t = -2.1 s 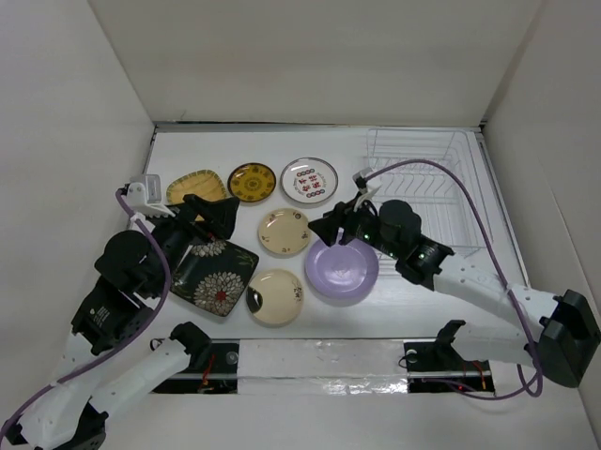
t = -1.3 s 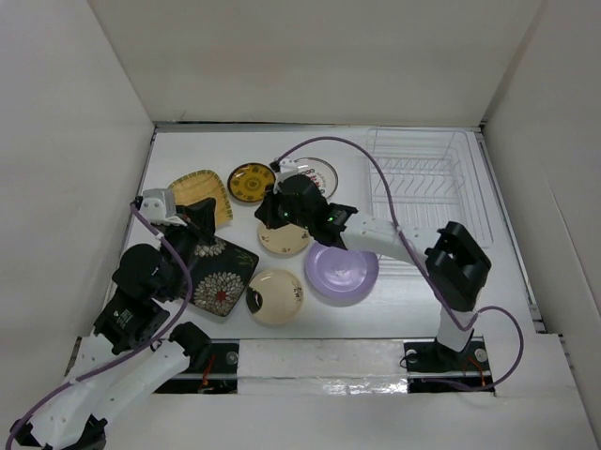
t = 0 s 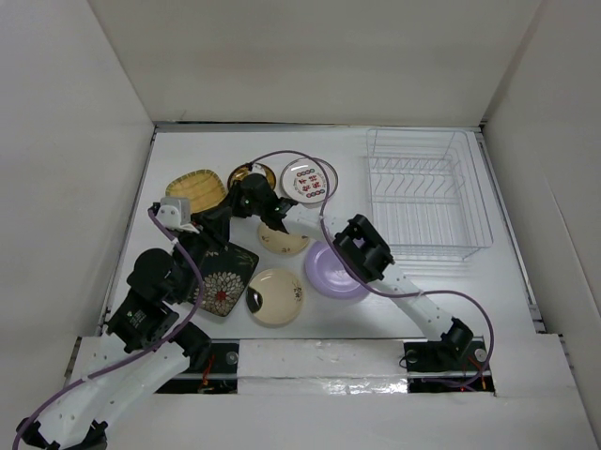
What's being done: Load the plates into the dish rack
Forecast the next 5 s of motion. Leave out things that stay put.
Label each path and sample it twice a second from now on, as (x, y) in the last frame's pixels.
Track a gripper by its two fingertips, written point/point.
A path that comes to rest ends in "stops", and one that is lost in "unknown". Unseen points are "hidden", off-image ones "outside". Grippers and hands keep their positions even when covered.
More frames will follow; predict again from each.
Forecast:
woven bamboo plate: (198, 199) (196, 193) (202, 157) (412, 117) (476, 141) (469, 156) (460, 165) (454, 168) stops
robot's left gripper: (224, 205)/(229, 205) (203, 206)/(209, 206) (187, 207)/(195, 206) (178, 211)/(187, 210) (180, 213)/(190, 213) (181, 213)/(192, 213) (183, 213)/(193, 214) (185, 213)/(195, 213) (192, 210)/(203, 211) (216, 207)/(217, 207) (224, 207)/(226, 206)
robot's right gripper: (219, 207)/(224, 208) (216, 204)/(217, 204) (232, 156)/(233, 157) (455, 121)/(457, 122) (496, 153)/(498, 154) (489, 153)/(491, 153) (470, 155)/(471, 154) (458, 161)/(473, 160) (431, 118)/(434, 118) (326, 175)/(329, 174) (312, 199)/(330, 203)

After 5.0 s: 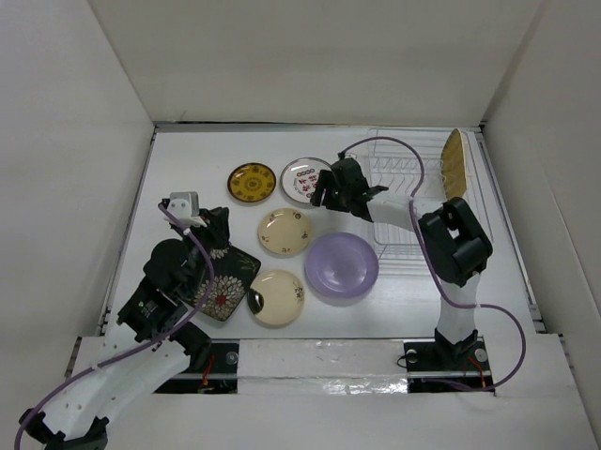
white plate with red characters: (309, 180) (305, 177) (299, 173) (308, 162) (369, 122) (443, 144) hidden hidden (447, 165) hidden (448, 166)
robot's right gripper: (312, 199)/(330, 203) (313, 193)/(326, 204) (312, 192)/(313, 193) (313, 180)/(313, 180) (388, 146)/(388, 146) (459, 160)/(459, 160) (468, 161)/(468, 161) (466, 163)/(466, 163) (450, 171)/(466, 174) (415, 190)/(415, 190) (372, 271)/(388, 281)

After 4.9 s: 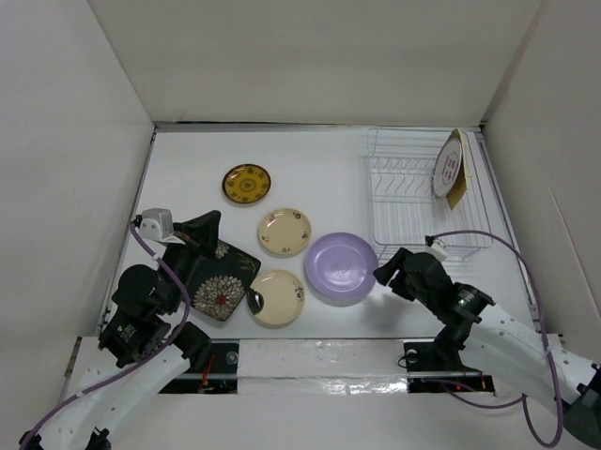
purple plate: (342, 266) (340, 265) (335, 273) (332, 217) (436, 145) (460, 143) (448, 148) (441, 161) stops
robot's left gripper: (219, 209)/(219, 209) (219, 209)/(219, 209) (220, 209)/(220, 209) (220, 209)/(220, 209) (217, 214)/(217, 214) (217, 215)/(217, 215) (215, 214)/(215, 214) (217, 213)/(217, 213) (223, 210)/(223, 210) (230, 208)/(231, 208) (235, 208)/(236, 209)
robot's right gripper: (375, 271)/(392, 280) (369, 274)/(375, 278) (376, 280)/(377, 280) (376, 213)/(376, 213) (472, 142)/(473, 142) (477, 132)/(478, 132) (460, 132)/(461, 132) (447, 153)/(448, 152) (422, 134)/(423, 134) (283, 232)/(285, 232) (255, 265)/(268, 262)

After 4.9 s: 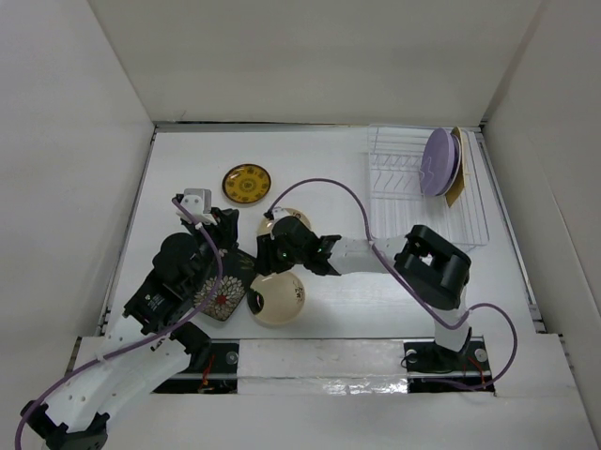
black square floral plate: (216, 278) (216, 278) (207, 279) (207, 264) (243, 195) (355, 163) (423, 150) (428, 152) (424, 159) (420, 162) (420, 162)
robot's left gripper: (234, 209)/(236, 209) (235, 208)/(237, 209) (233, 208)/(236, 208) (226, 207)/(229, 207) (213, 207)/(217, 207) (207, 208)/(213, 208) (208, 208)/(214, 208) (213, 207)/(219, 208) (215, 207)/(221, 207) (220, 207)/(222, 207) (225, 207)/(225, 207)
robot's right gripper: (256, 266)/(268, 262) (242, 264)/(254, 261) (239, 265)/(240, 265) (237, 260)/(239, 259) (281, 188)/(283, 189) (432, 138)/(435, 139) (452, 143)/(455, 143) (457, 136)/(460, 136) (434, 157)/(438, 156) (412, 149)/(431, 153) (301, 235)/(323, 230)

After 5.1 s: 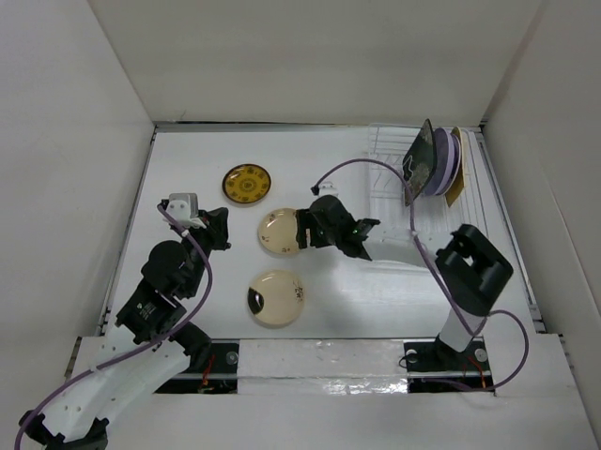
cream plate with small motifs: (285, 232) (285, 230) (288, 202) hidden (417, 148) (408, 161) (405, 167) (405, 167) (405, 167) hidden (405, 167)
cream plate with dark patch: (276, 297) (276, 297) (276, 297) (276, 297) (276, 297) (276, 297) (276, 297) (276, 297) (272, 302) (320, 182) (395, 139)
robot's left gripper: (226, 207)/(226, 207) (226, 207)/(226, 207) (219, 207)/(219, 207) (214, 209)/(214, 209) (210, 211)/(211, 211) (209, 211)/(210, 211) (212, 209)/(214, 209) (217, 207)/(218, 207) (220, 207)/(224, 207) (213, 207)/(218, 207) (209, 210)/(214, 211)
robot's right gripper: (299, 235)/(322, 231) (304, 216)/(310, 216) (314, 189)/(314, 189) (435, 127)/(435, 127) (431, 137)/(431, 137) (413, 151)/(413, 151) (391, 139)/(395, 138) (295, 259)/(312, 246) (290, 281)/(296, 277) (323, 188)/(323, 188) (431, 131)/(431, 131)

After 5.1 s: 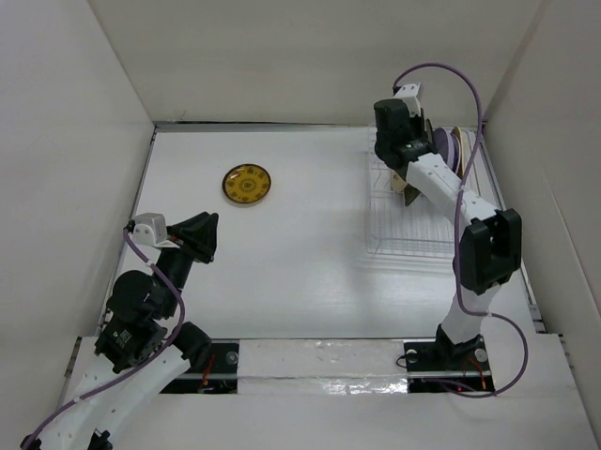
cream plate with dark patch: (409, 139) (400, 156) (394, 167) stops
yellow patterned plate with brown rim: (246, 184) (246, 184) (246, 184) (246, 184) (245, 184) (253, 172) (303, 112) hidden (384, 165) stops
robot's left gripper: (210, 210)/(215, 211) (211, 210)/(216, 211) (218, 208)/(222, 209) (228, 208)/(228, 208) (234, 209)/(234, 209) (229, 208)/(229, 208) (223, 209)/(224, 209) (221, 210)/(222, 210) (220, 210)/(224, 210) (227, 210)/(239, 211) (227, 209)/(241, 212)
robot's right gripper: (429, 134)/(429, 134) (412, 150)/(412, 150) (391, 145)/(408, 143) (283, 147)/(288, 147) (261, 179)/(276, 182) (268, 186)/(268, 186) (381, 97)/(381, 97) (423, 132)/(423, 132) (396, 152)/(396, 152) (378, 155)/(405, 151) (395, 188)/(395, 188)

